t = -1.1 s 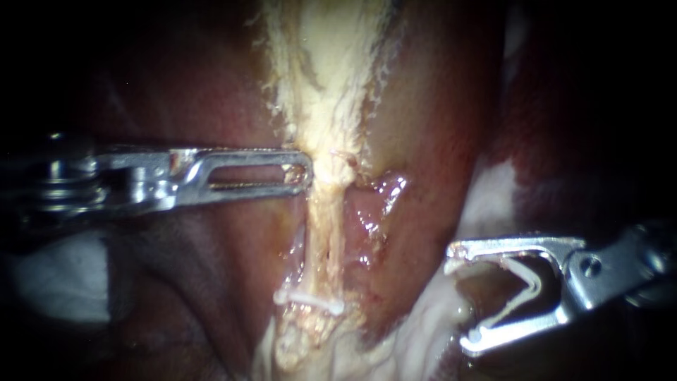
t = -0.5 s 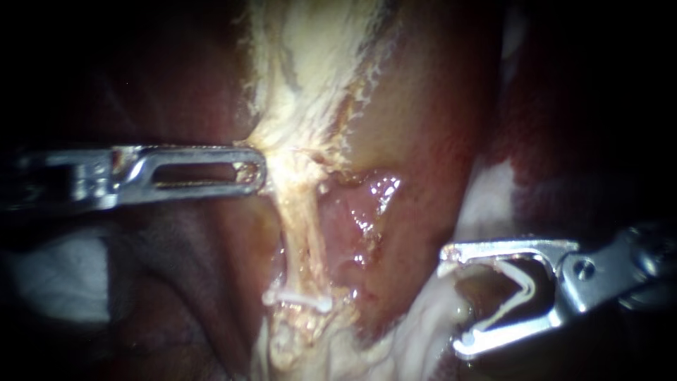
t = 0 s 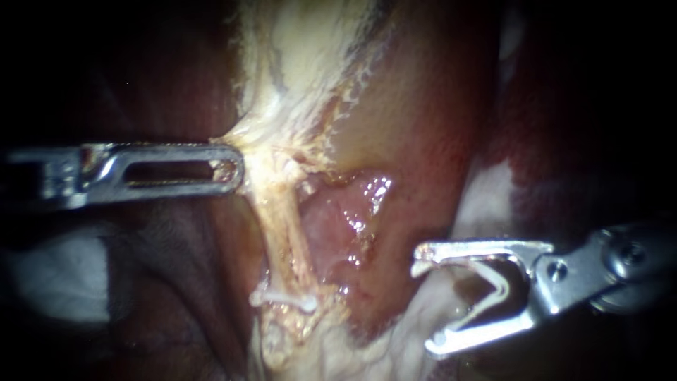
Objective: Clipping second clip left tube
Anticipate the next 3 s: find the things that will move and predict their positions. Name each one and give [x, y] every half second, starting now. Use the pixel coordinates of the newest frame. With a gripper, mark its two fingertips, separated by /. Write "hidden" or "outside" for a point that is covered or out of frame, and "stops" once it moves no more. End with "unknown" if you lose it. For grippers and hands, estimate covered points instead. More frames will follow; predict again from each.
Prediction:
white V-shaped surgical clip: [468, 300] [371, 285] [341, 281] [313, 278] [294, 280] [278, 291] [267, 302]
right gripper: [415, 254]/[428, 348] [327, 244]/[329, 326] [302, 244]/[299, 320] [280, 245]/[271, 316] [269, 247]/[252, 316] [258, 258]/[237, 328] [250, 268]/[226, 340]

